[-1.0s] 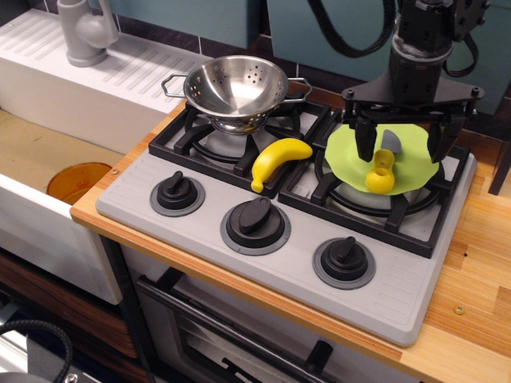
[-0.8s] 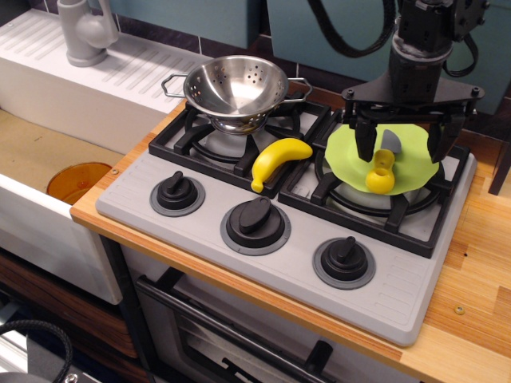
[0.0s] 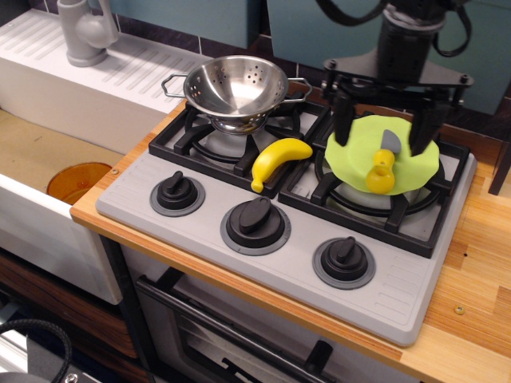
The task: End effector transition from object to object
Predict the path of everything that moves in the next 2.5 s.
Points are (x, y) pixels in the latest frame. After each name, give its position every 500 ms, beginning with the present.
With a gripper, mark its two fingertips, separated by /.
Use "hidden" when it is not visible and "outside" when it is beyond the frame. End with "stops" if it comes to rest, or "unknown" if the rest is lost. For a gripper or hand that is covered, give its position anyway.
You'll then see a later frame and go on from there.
black robot gripper: (341, 145)/(416, 155) (286, 143)/(355, 153) (259, 148)/(324, 157) (260, 157)/(321, 167) (255, 168)/(316, 176) (256, 169)/(318, 177)

